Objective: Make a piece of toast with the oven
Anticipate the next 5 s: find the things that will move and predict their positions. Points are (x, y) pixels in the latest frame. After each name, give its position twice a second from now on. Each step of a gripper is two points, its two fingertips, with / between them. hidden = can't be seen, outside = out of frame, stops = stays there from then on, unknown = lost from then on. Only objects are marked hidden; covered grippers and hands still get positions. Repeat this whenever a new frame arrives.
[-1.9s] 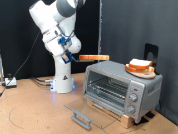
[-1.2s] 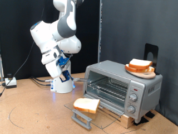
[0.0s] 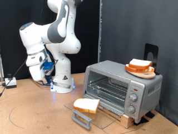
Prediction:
slice of bread: (87, 105) (87, 105) (87, 105) (87, 105) (87, 105) (88, 106) (91, 106) (93, 108) (94, 109) (97, 108) (96, 105)
spatula with blue grip block: (50, 82) (47, 84) (44, 87) (45, 91) (49, 96) (55, 100) (61, 102) (64, 103) (67, 105) (73, 104) (75, 100)
gripper: (47, 82)/(49, 78) (42, 83)/(44, 79) (39, 90)/(41, 86) (41, 92)/(42, 88) (46, 98)/(47, 94) (53, 102)/(54, 98) (59, 103)/(60, 100) (61, 105)/(63, 101) (64, 107)/(65, 104) (71, 106)/(72, 103) (76, 104)/(78, 101)

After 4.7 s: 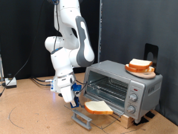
slice of bread: (98, 108) (95, 103) (93, 98) (90, 93) (97, 90) (106, 88) (111, 87) (111, 87) (110, 88) (114, 86) (116, 85)
spatula with blue grip block: (77, 103) (74, 98) (72, 94) (69, 89) (77, 88) (88, 87) (94, 83) (92, 83) (86, 84) (91, 83) (92, 82)
gripper: (75, 105)/(76, 102) (76, 102)/(77, 99) (66, 95)/(69, 92) (65, 92)/(67, 89) (73, 89)/(73, 85) (86, 89)/(84, 86) (94, 85)/(91, 83) (91, 85)/(89, 83) (85, 86)/(82, 84) (89, 84)/(86, 82) (92, 83)/(89, 81)

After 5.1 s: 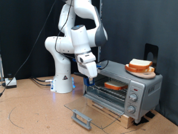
spatula with blue grip block: (92, 82) (86, 77) (80, 73) (75, 67) (76, 59) (84, 54) (92, 50) (101, 46) (105, 53) (110, 59) (110, 63)
gripper: (91, 83)/(88, 81) (74, 85)/(73, 83) (72, 83)/(72, 80) (73, 68)/(73, 67) (74, 60)/(74, 59) (91, 51)/(87, 50) (98, 46)/(94, 45) (103, 47)/(98, 46) (107, 54)/(103, 52) (113, 59)/(109, 58) (112, 62)/(108, 60)

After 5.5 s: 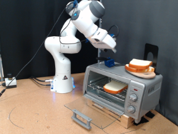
gripper: (114, 52)/(107, 51) (111, 49)/(103, 49) (101, 53)/(95, 52) (90, 55)/(84, 54) (83, 59)/(79, 57) (80, 61)/(82, 56) (78, 62)/(84, 51) (72, 67)/(79, 55) (62, 77)/(70, 64) (58, 80)/(65, 66) (48, 81)/(55, 67)

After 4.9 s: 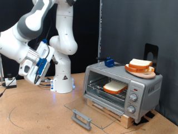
glass oven door with handle: (92, 113) (92, 113) (92, 113) (92, 113) (92, 113) (92, 112) (93, 108) (94, 103) (95, 100) (99, 94) (106, 88)
gripper: (50, 79)/(57, 65) (43, 90)/(51, 76) (44, 98)/(52, 83) (50, 107)/(57, 93) (63, 112)/(69, 98) (73, 108)/(78, 94) (73, 99)/(76, 85) (73, 92)/(76, 78) (74, 90)/(76, 76) (77, 83)/(77, 68) (88, 78)/(88, 64)

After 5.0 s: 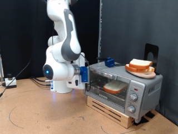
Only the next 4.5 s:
gripper: (88, 78)/(88, 64) (88, 81)/(90, 67) (77, 86)/(82, 72) (75, 86)/(79, 72) (72, 91)/(75, 76) (77, 95)/(80, 79) (86, 101)/(87, 84) (88, 104)/(90, 87) (100, 110)/(100, 92) (104, 113)/(105, 95)

